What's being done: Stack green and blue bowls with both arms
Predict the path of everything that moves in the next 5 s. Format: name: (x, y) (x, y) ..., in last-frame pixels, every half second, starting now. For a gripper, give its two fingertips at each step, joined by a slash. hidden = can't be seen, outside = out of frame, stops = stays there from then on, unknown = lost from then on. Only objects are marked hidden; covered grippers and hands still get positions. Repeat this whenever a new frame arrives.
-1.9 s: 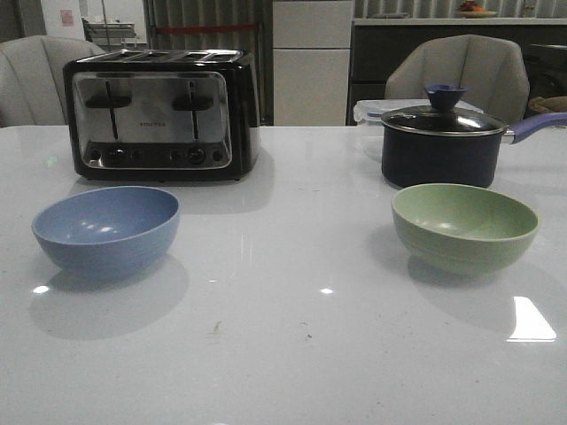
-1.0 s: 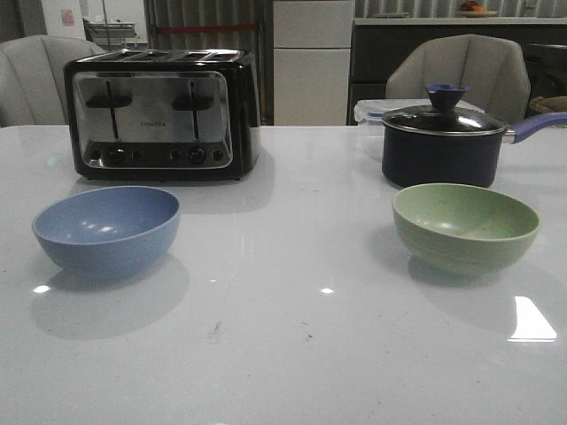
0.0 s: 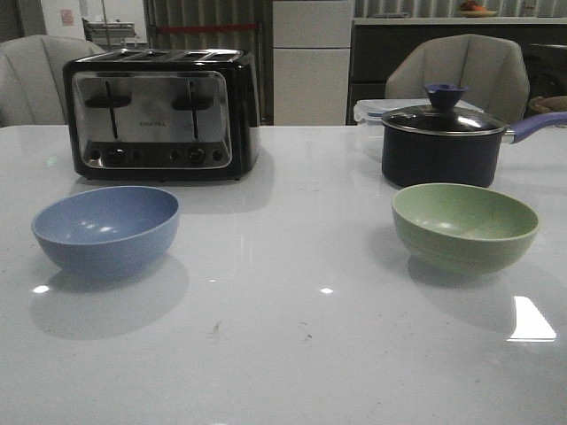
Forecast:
green bowl: (465, 228) (466, 228) (466, 228) (466, 228) (440, 201) (280, 257) (271, 278) stops
robot's left gripper: outside outside outside outside outside outside outside outside outside outside (28, 230)/(79, 233)
robot's right gripper: outside outside (554, 190)/outside (504, 237)/(542, 241) (481, 203)/(500, 203) (327, 246)/(344, 244) (308, 238)/(341, 232) (408, 139)/(442, 128) (523, 163)/(556, 144) stops

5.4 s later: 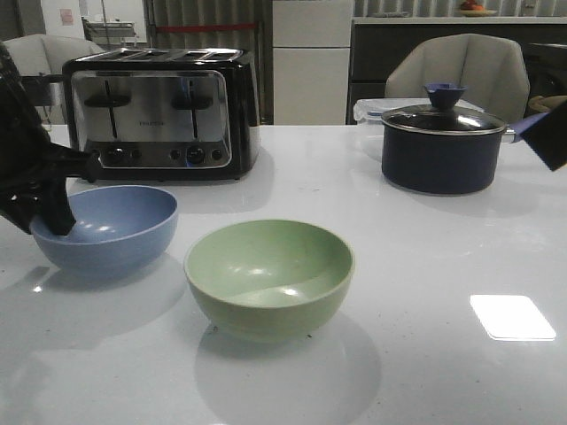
blue bowl: (105, 231) (142, 187) (192, 137) (262, 223) (268, 244) (267, 249) stops
robot's left gripper: (47, 238)/(69, 239) (57, 192)/(69, 192) (157, 138)/(167, 139) (225, 217)/(234, 220) (229, 225)/(245, 230) (224, 180)/(251, 186) (83, 75)/(113, 85) outside outside outside outside
robot's right gripper: (524, 166)/(557, 147) (524, 166)/(557, 147) (524, 166)/(557, 147) (524, 166)/(557, 147) (524, 166)/(557, 147) (524, 166)/(557, 147) (524, 166)/(557, 147) (524, 166)/(557, 147) (538, 169)/(554, 159) stops

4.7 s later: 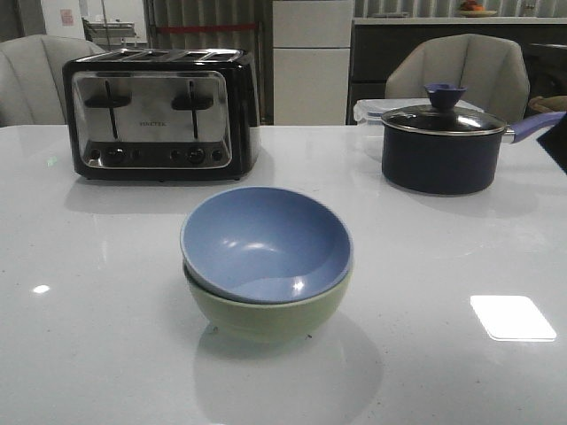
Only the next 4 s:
robot's right gripper: (541, 170)/(555, 162) (541, 170)/(555, 162) (541, 170)/(555, 162) (541, 170)/(555, 162) (541, 170)/(555, 162) outside outside outside outside

